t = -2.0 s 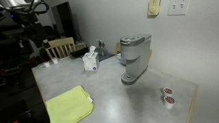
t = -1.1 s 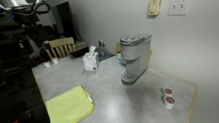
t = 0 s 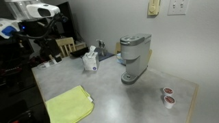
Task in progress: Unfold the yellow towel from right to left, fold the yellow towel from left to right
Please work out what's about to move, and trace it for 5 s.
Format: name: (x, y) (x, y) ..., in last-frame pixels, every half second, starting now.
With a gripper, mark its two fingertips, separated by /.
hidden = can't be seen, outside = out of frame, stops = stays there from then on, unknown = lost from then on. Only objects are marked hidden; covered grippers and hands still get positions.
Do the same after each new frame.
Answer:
gripper: (59, 61)/(50, 55) (67, 69)/(60, 62) (71, 85)/(66, 76) (75, 92)/(70, 80) (76, 82)/(70, 72) (76, 100)/(72, 86) (76, 115)/(73, 99) (75, 114)/(73, 98) (73, 120)/(70, 104) outside/(67, 107) outside/(65, 112)

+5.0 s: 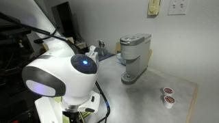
yellow towel: (68, 106) (68, 106) (68, 106) (68, 106) (68, 106) (68, 105) (68, 104) (68, 101) (68, 99) (67, 96) (67, 95)
gripper: outside/(65, 112) outside/(68, 115) outside/(68, 115) outside/(69, 119) (70, 121)/(70, 120) (73, 113)/(73, 113) (73, 102)/(72, 101) (68, 92)/(68, 91) (64, 83)/(64, 83) (63, 77)/(63, 77) (64, 73)/(64, 72)

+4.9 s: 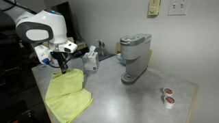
gripper: (64, 73)/(64, 73) (61, 73)/(61, 73) (57, 75)/(56, 74) (54, 76)/(53, 75) (57, 78)/(51, 72) (61, 78)/(52, 70) (67, 78)/(59, 71) (66, 78)/(59, 72) (60, 76)/(55, 71) (58, 76)/(53, 71) (58, 77)/(53, 71)

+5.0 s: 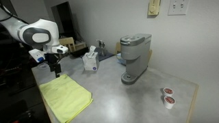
gripper: (58, 77)/(53, 71) (56, 79)/(51, 74) (56, 79)/(52, 74) (57, 79)/(51, 75) (56, 78)/(50, 75) (58, 80)/(52, 77) (59, 81)/(54, 79) (59, 81)/(54, 79) (59, 81)/(54, 79) (58, 80)/(55, 79) (57, 79)/(57, 79)

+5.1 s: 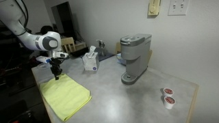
gripper: (57, 79)/(57, 79) (57, 79)/(57, 79) (57, 77)/(57, 77) (56, 75)/(55, 74) (56, 75)/(56, 75) (56, 78)/(56, 78) (57, 76)/(57, 76) (61, 72)/(60, 72) (60, 72)/(60, 72) (62, 73)/(61, 73) (64, 74)/(63, 74)

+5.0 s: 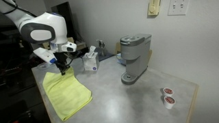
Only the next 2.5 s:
yellow towel: (66, 93) (66, 94) (66, 94) (66, 96) (67, 99) (67, 103)
gripper: (64, 74)/(63, 74) (64, 78)/(64, 78) (65, 80)/(64, 79) (65, 82)/(65, 82) (67, 88)/(66, 88) (70, 94)/(61, 91)

